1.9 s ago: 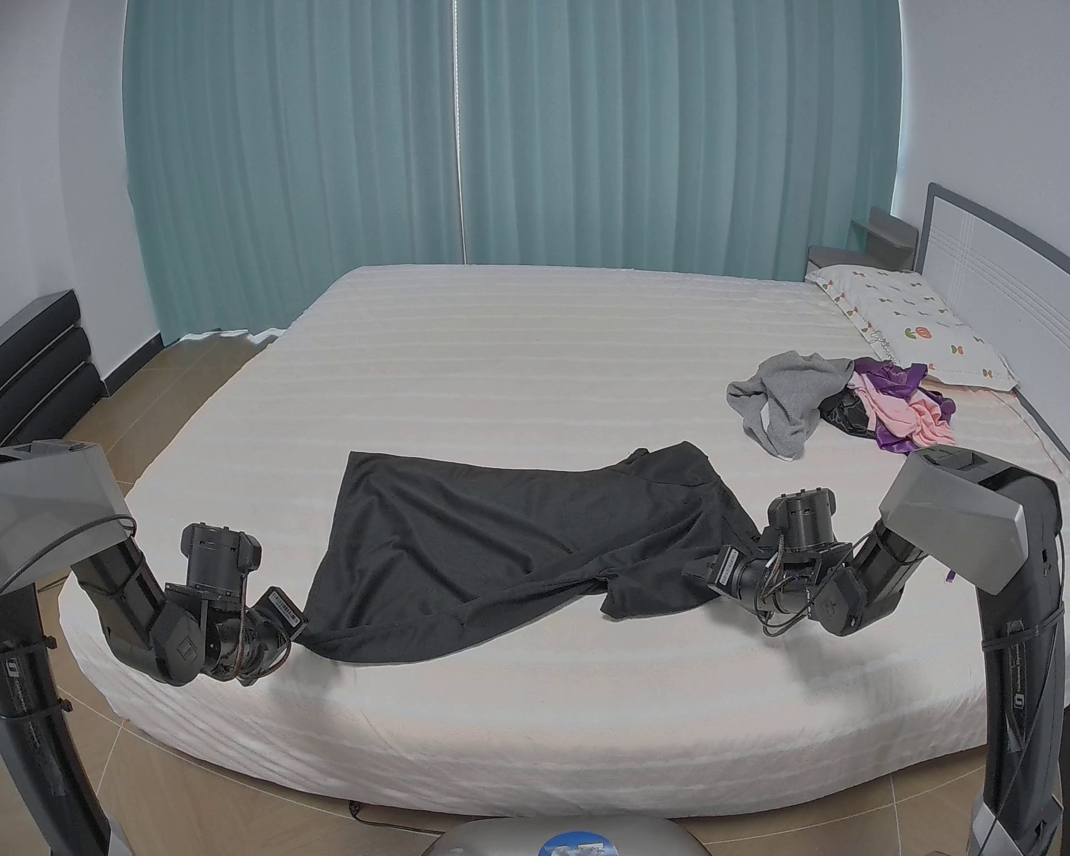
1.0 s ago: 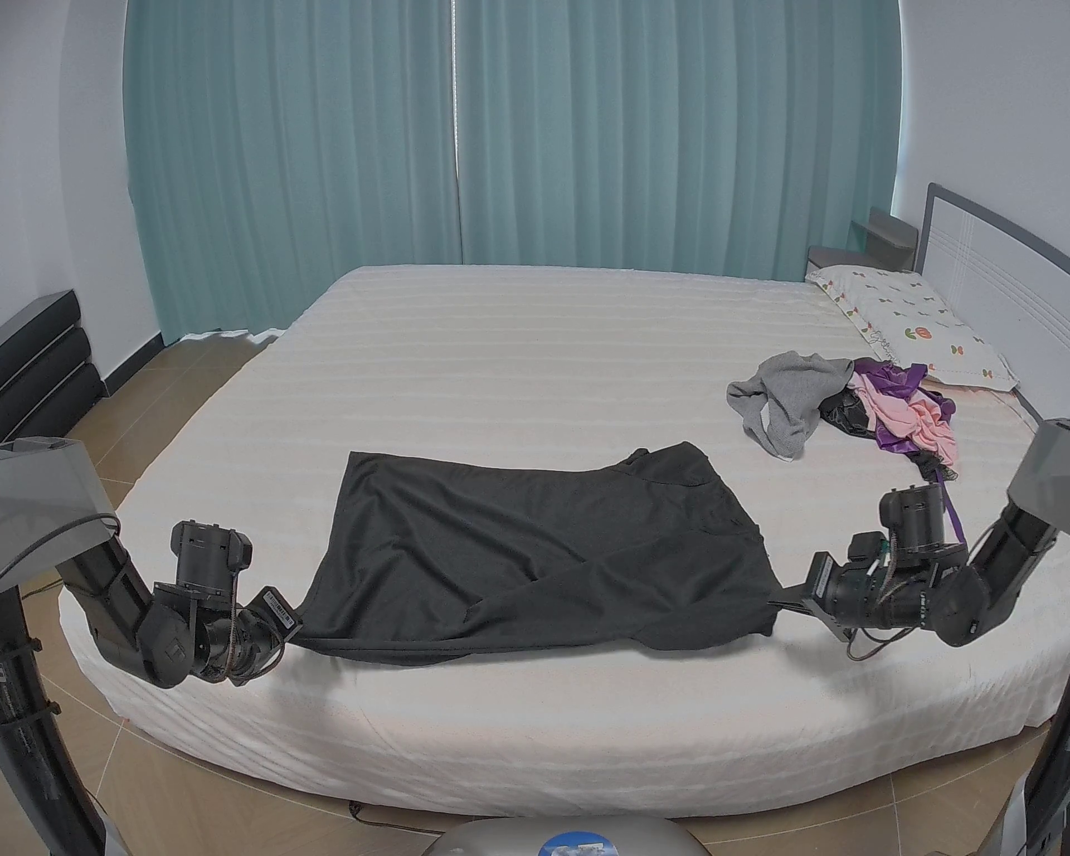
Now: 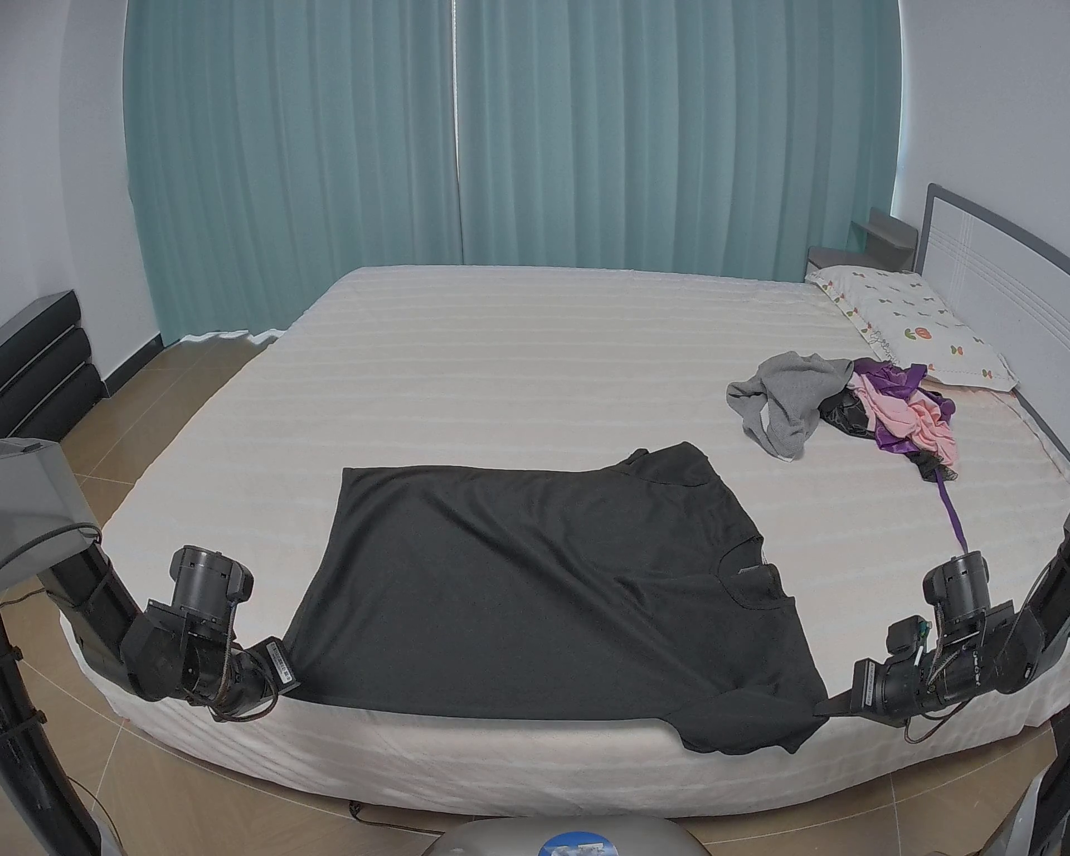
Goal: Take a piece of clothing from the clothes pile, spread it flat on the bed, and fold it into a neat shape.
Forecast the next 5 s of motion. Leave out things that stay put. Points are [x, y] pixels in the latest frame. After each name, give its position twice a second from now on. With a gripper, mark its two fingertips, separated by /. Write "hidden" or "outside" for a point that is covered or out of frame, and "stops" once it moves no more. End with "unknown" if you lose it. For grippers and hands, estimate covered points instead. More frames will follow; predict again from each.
black T-shirt: [558, 599] [562, 607] [562, 607] [563, 608] [565, 611] [564, 614] [565, 617] [571, 618] [578, 618] [583, 624] [587, 638]
robot's left gripper: [279, 688]/[283, 686] [283, 696]/[287, 694] [284, 698]/[287, 696] [284, 707]/[288, 705] [282, 721]/[286, 720] [280, 730]/[284, 729] [250, 727]/[319, 708] [254, 699]/[318, 668] [255, 690]/[316, 655] [254, 686]/[314, 649] [264, 675]/[321, 632]
robot's right gripper: [818, 712]/[821, 713] [777, 719]/[827, 729] [766, 670]/[815, 683] [780, 674]/[794, 677] [812, 686]/[814, 687] [815, 700]/[817, 700] [783, 676]/[831, 692] [766, 626]/[807, 663] [767, 636]/[807, 674] stops

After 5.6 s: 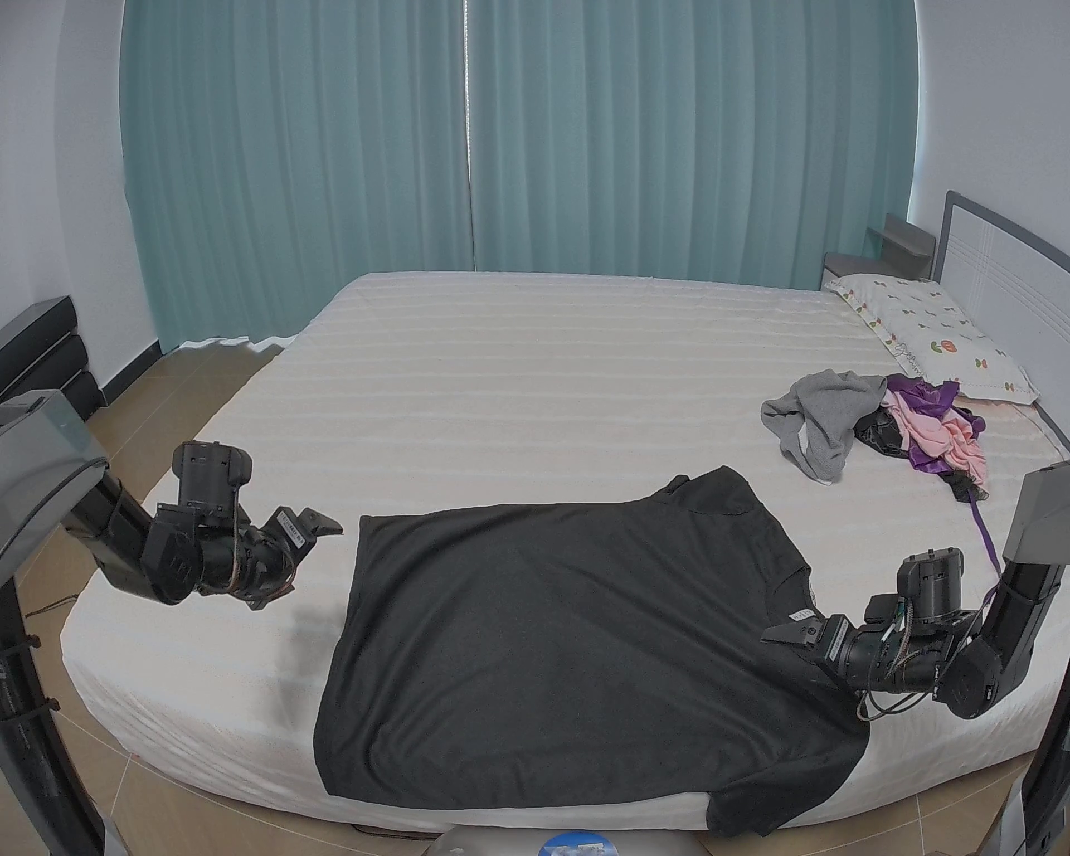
black T-shirt: [592, 655] [592, 655] [592, 655] [592, 655] [589, 647] [586, 640] [583, 635] [583, 636] [585, 633] [587, 624] [590, 615]
robot's left gripper: [292, 587]/[339, 533] [337, 530]/[380, 481] [353, 523]/[394, 479] [363, 534]/[399, 498] [367, 487]/[370, 484] [353, 449]/[355, 447] [352, 439]/[354, 436] [353, 450]/[356, 448] stops
robot's right gripper: [765, 639]/[805, 677] [780, 619]/[817, 659] [795, 612]/[829, 656] [795, 612]/[829, 656] [793, 604]/[827, 649] [779, 542]/[813, 587] [749, 491]/[788, 530] [741, 498]/[781, 527] [761, 505]/[763, 507] [795, 454]/[797, 456] [795, 441]/[797, 443]

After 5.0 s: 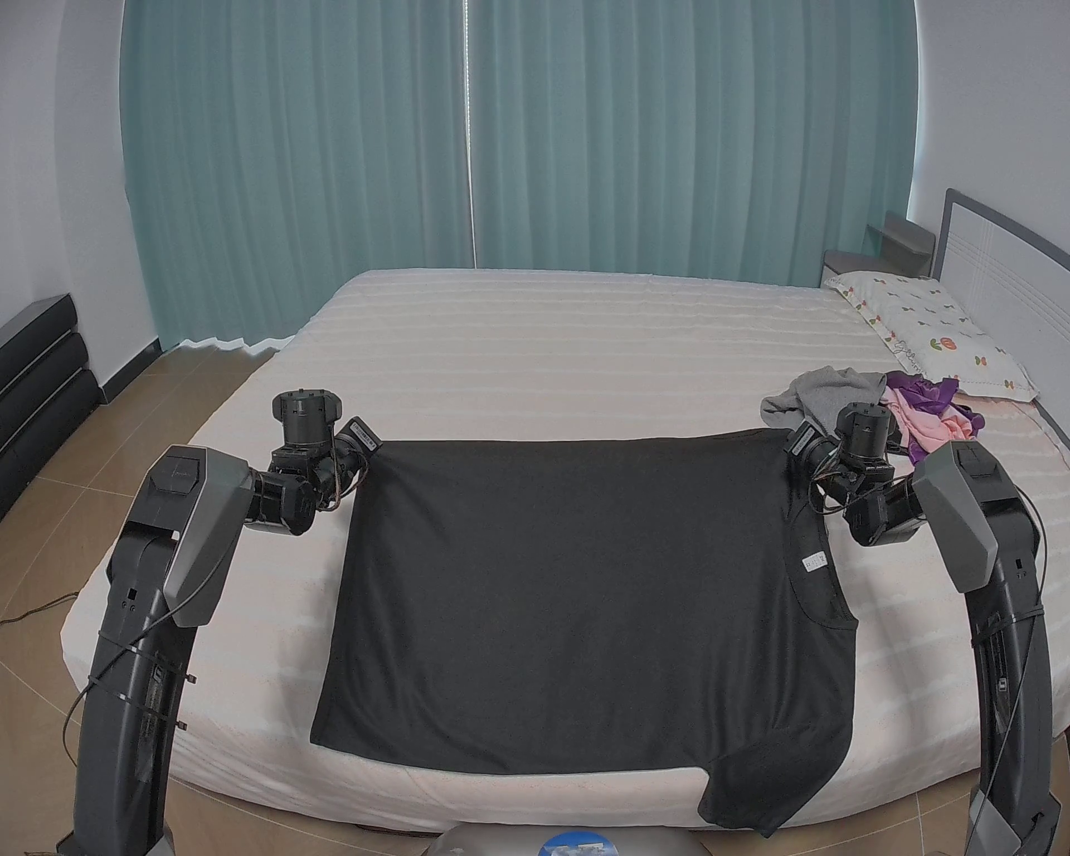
black T-shirt: [590, 615] [592, 630] [594, 634] [594, 634] [594, 634] [594, 629] [595, 607] [599, 590] [568, 594] stops
robot's left gripper: [361, 446]/[363, 443] [366, 475]/[372, 468] [339, 505]/[381, 462] [309, 542]/[353, 494] [285, 650]/[331, 600] [295, 718]/[348, 677] [298, 728]/[353, 688] [304, 724]/[354, 679] [305, 718]/[356, 674] [286, 710]/[341, 678] [294, 689]/[349, 660]
robot's right gripper: [795, 441]/[797, 443] [783, 476]/[786, 479] [775, 470]/[812, 505] [799, 505]/[834, 546] [812, 578]/[849, 620] [808, 628]/[844, 670] [806, 641]/[843, 682] stops

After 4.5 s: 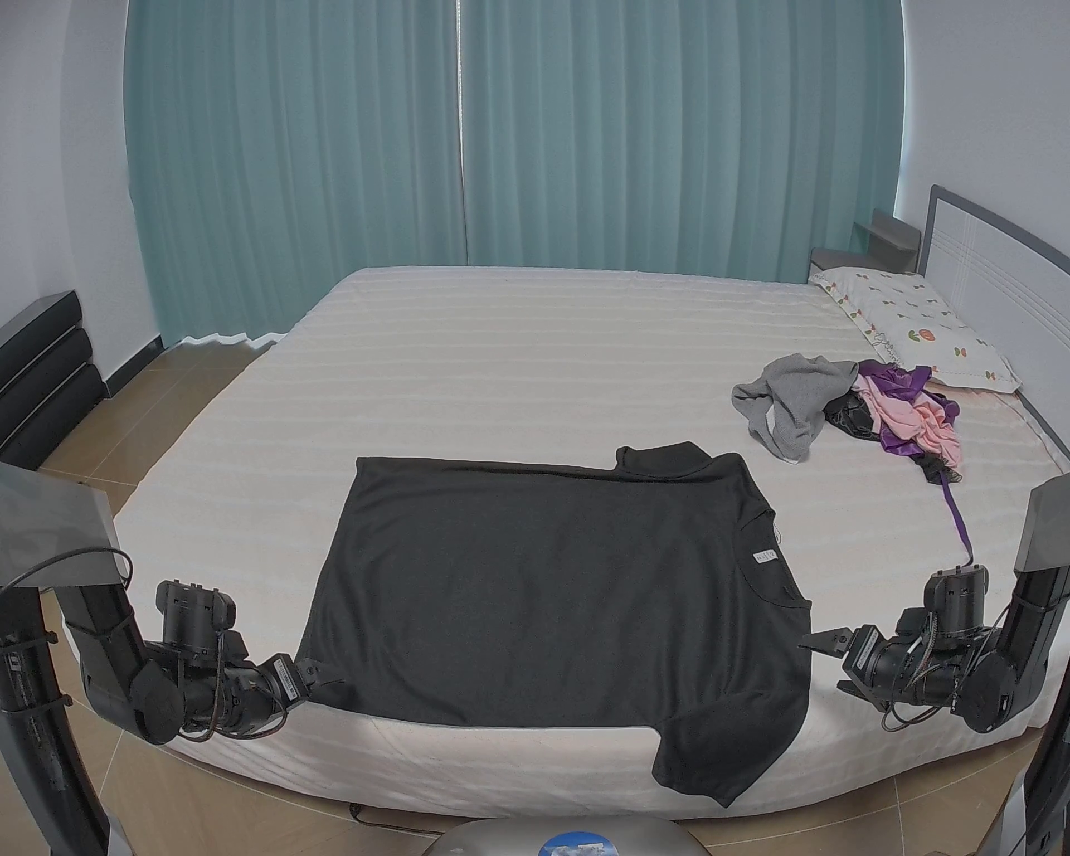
robot's left gripper: [286, 710]/[341, 678] [294, 689]/[349, 660] [299, 689]/[348, 664] [305, 681]/[309, 679] [297, 688]/[301, 686] stops
robot's right gripper: [802, 645]/[839, 685] [803, 638]/[840, 679] [804, 638]/[841, 678] [802, 640]/[839, 680] [783, 655]/[824, 691] [773, 633]/[812, 668] [795, 616]/[797, 618] [792, 576]/[794, 578] [773, 567]/[808, 603] [778, 642]/[817, 665] [755, 697]/[796, 710]

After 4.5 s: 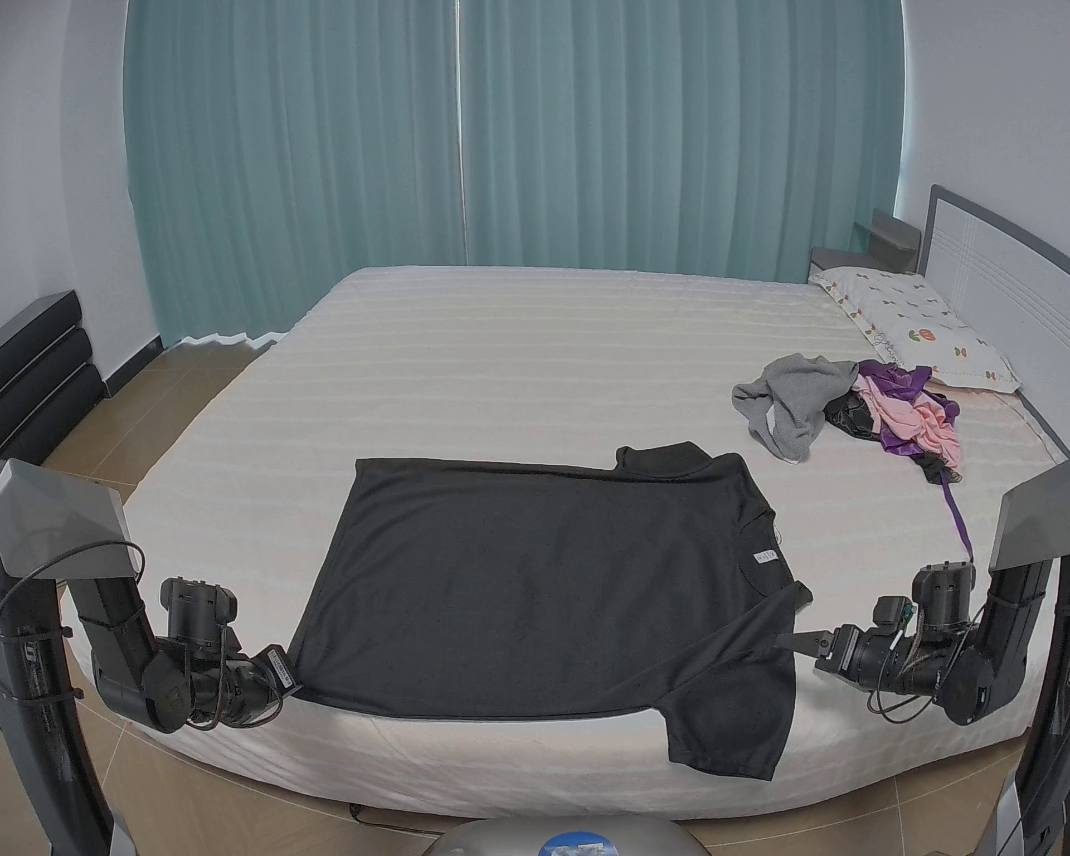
black T-shirt: [562, 594] [562, 594] [562, 594] [562, 594] [565, 596] [567, 601] [568, 614] [572, 634] [573, 639] [575, 645] [577, 650]
robot's left gripper: [296, 686]/[300, 684] [296, 687]/[299, 684] [296, 687]/[299, 684] [296, 686]/[299, 684] [295, 688]/[299, 685] [292, 695]/[296, 693] [288, 719]/[292, 717] [281, 746]/[286, 745] [277, 767]/[282, 767] [272, 774]/[277, 774] [267, 744]/[272, 744]
robot's right gripper: [778, 642]/[817, 665] [755, 697]/[796, 710] [750, 687]/[791, 701] [775, 695]/[780, 697] [806, 705]/[809, 706] [815, 733]/[817, 734] [832, 750]/[834, 750] [842, 759]/[844, 759] [851, 771]/[853, 771] [861, 781]/[863, 780] [864, 759]/[867, 759]

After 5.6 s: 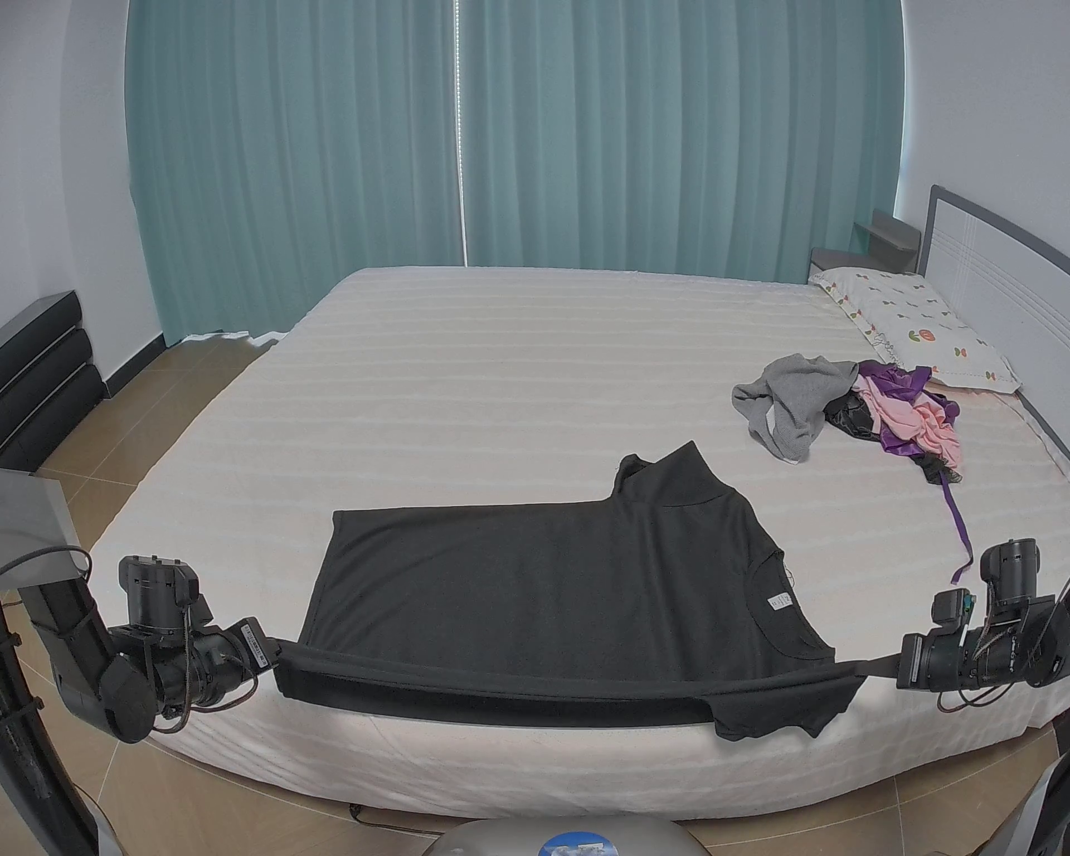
black T-shirt: [572, 612] [569, 606] [568, 605] [568, 605] [568, 605] [568, 605] [568, 624] [570, 637] stops
robot's left gripper: [269, 649]/[273, 647] [275, 641]/[279, 639] [286, 628]/[290, 626] [300, 625]/[304, 623] [296, 635]/[326, 617] [274, 633]/[324, 596] [268, 634]/[315, 592] [292, 665]/[341, 617] [324, 692]/[379, 648] [327, 683]/[383, 640] [312, 624]/[351, 566]
robot's right gripper: [858, 672]/[860, 672] [846, 638]/[849, 639] [833, 626]/[835, 627] [817, 619]/[820, 619] [795, 621]/[812, 626] [785, 623]/[827, 646] [799, 617]/[833, 652] [794, 638]/[829, 673] [788, 652]/[824, 685] stops

